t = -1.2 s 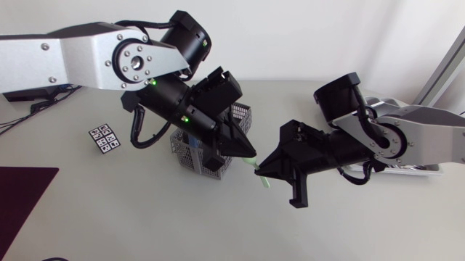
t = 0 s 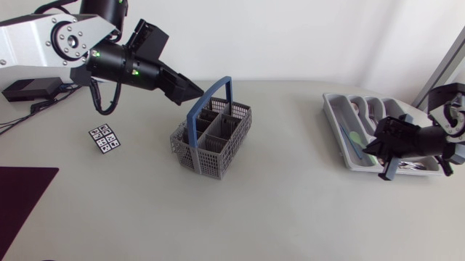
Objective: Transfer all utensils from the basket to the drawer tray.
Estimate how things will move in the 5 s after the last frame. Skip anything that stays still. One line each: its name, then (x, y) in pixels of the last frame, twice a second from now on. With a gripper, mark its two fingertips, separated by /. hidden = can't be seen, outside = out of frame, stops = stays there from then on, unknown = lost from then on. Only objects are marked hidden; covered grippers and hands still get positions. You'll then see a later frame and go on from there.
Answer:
light green plastic spoon: (363, 147) (401, 152) (406, 163) stops
gray cutlery basket with blue handle: (211, 133) (211, 133) (211, 133) (211, 133) (211, 133) (211, 133) (211, 133) (205, 135) (201, 136) (203, 139) (215, 142)
robot's left gripper: (186, 79)/(205, 93) (180, 90)/(199, 104) (177, 97)/(196, 113) (157, 116)/(175, 134) (156, 138)/(171, 156) (165, 152)/(176, 166) (177, 152)/(181, 157) (167, 150)/(170, 153) (156, 145)/(159, 147) (161, 140)/(164, 142) (178, 135)/(181, 138)
robot's right gripper: (361, 153)/(361, 153) (403, 157)/(403, 157) (407, 169)/(414, 153) (387, 147)/(400, 121) (297, 132)/(310, 111) (262, 118)/(272, 106) (253, 107)/(254, 106) (247, 124)/(247, 123) (245, 117)/(245, 117) (242, 136)/(243, 135) (259, 154)/(260, 154)

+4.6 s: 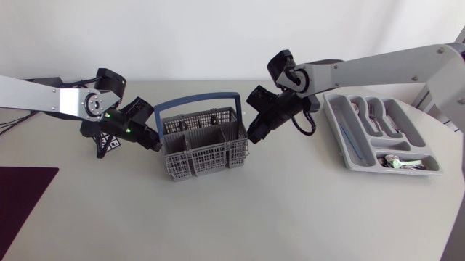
gray cutlery basket with blue handle: (203, 140) (218, 142) stops
robot's left gripper: (163, 139)/(166, 141) (182, 135)/(185, 138) (179, 133)/(183, 136) (179, 132)/(182, 135) (177, 132)/(181, 135) (151, 120)/(167, 131) (118, 101)/(145, 112) (96, 85)/(130, 97) (66, 88)/(107, 96) (52, 106)/(96, 110) (54, 130)/(96, 133)
robot's right gripper: (245, 139)/(245, 139) (264, 155)/(264, 155) (261, 157)/(261, 156) (262, 152)/(263, 152) (265, 149)/(265, 148) (281, 162)/(295, 149) (312, 137)/(336, 121) (342, 114)/(377, 100) (364, 121)/(406, 110) (378, 132)/(427, 124) (377, 145)/(425, 142)

